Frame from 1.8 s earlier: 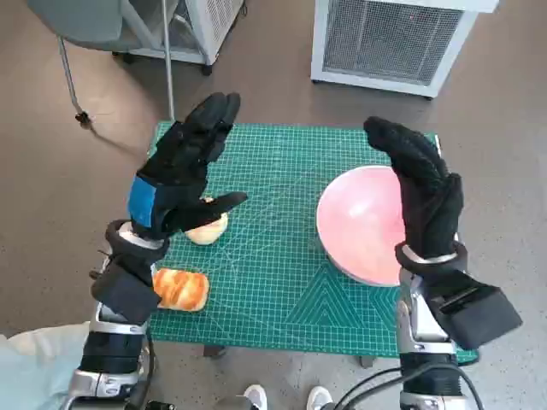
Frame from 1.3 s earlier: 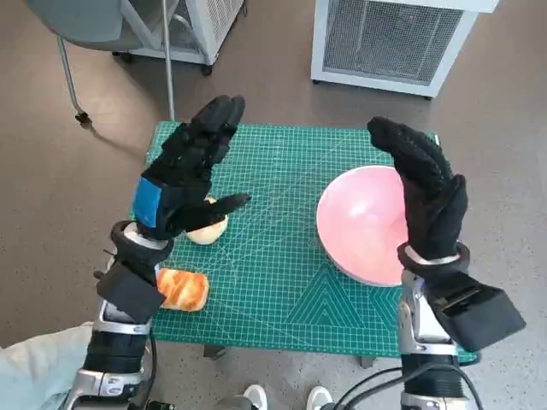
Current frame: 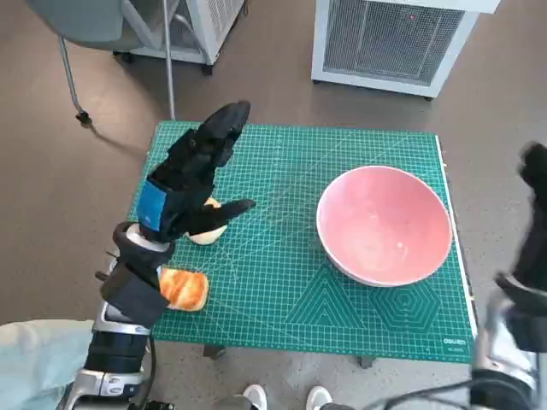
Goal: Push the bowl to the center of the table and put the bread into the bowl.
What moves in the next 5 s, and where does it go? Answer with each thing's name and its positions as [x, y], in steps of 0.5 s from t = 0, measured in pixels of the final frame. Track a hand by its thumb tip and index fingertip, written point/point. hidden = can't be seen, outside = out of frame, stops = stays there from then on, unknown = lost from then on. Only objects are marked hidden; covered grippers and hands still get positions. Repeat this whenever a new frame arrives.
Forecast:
pink bowl: [385, 225] [374, 225] [364, 224] [337, 214] [326, 211] stops
hand on the left: [254, 203]/[246, 103] [250, 202]/[242, 103] [247, 201]/[238, 103] [239, 200]/[230, 103] [232, 202]/[221, 105] [224, 203]/[211, 107] [198, 221]/[188, 123] [173, 260]/[181, 172] [170, 288]/[190, 211] [172, 310]/[199, 240] [176, 322]/[207, 260]
hand on the right: [545, 209]/[530, 149] [517, 204]/[488, 163] [486, 199]/[446, 177] [461, 168]/[422, 149] [447, 157]/[407, 142] [455, 149]/[415, 133] [484, 151]/[422, 110] [501, 172]/[418, 108] [497, 181]/[409, 116] [491, 184]/[403, 120] [486, 185]/[398, 123]

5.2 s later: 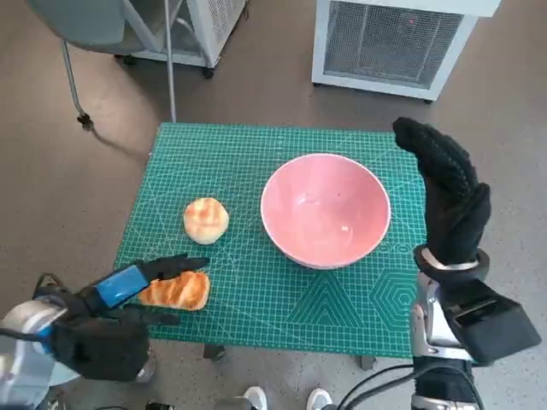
long bread roll: [171, 289] [172, 287] [198, 264] [233, 234] [268, 204] [291, 204] [314, 205] [318, 218] [322, 219] [323, 224] [323, 228]
hand on the left: [179, 320]/[209, 261] [179, 308]/[209, 267] [202, 285]/[237, 248] [234, 258]/[276, 218] [265, 231]/[314, 189] [289, 229]/[333, 191] [312, 229]/[352, 195] [309, 233]/[355, 188] [273, 237]/[318, 166] [212, 238]/[251, 155] [184, 239]/[218, 159]
hand on the right: [485, 185]/[397, 123] [486, 185]/[398, 123] [487, 186]/[399, 124] [487, 187]/[399, 125] [488, 189]/[400, 126] [490, 192]/[402, 129] [493, 195]/[404, 131] [496, 196]/[407, 131] [496, 196]/[407, 131] [493, 195]/[404, 132] [490, 194]/[401, 132]

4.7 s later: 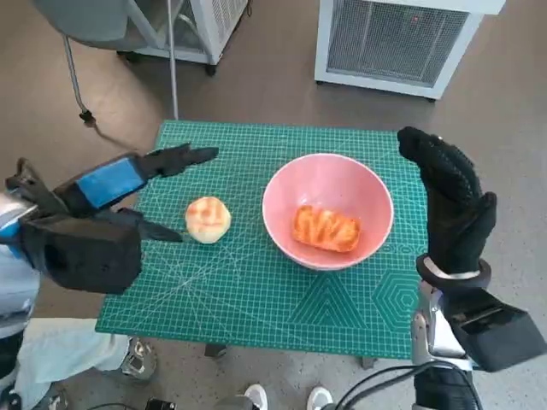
round bread bun: [204, 220] [204, 220] [204, 220] [204, 220] [204, 220] [203, 216] [241, 172] [276, 156] [309, 182] [313, 195] [297, 200]
hand on the left: [181, 238]/[217, 152] [187, 240]/[219, 164] [193, 243]/[220, 177] [202, 241]/[232, 190] [203, 238]/[231, 202] [198, 236]/[230, 209] [237, 197]/[272, 164] [272, 184]/[310, 147] [301, 207]/[345, 174] [309, 219]/[354, 172] [302, 224]/[345, 152]

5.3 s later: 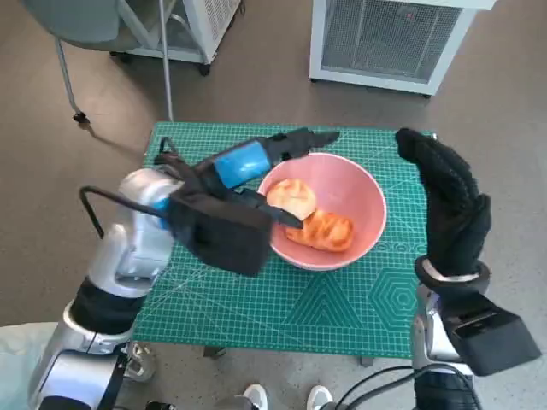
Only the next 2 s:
hand on the left: [301, 225]/[338, 135] [264, 218]/[277, 104] [230, 216]/[214, 97] [220, 217]/[204, 104] [231, 219]/[218, 107]
hand on the right: [485, 196]/[400, 134] [486, 184]/[397, 119] [486, 169]/[394, 103] [482, 159]/[391, 95] [480, 155]/[389, 93]

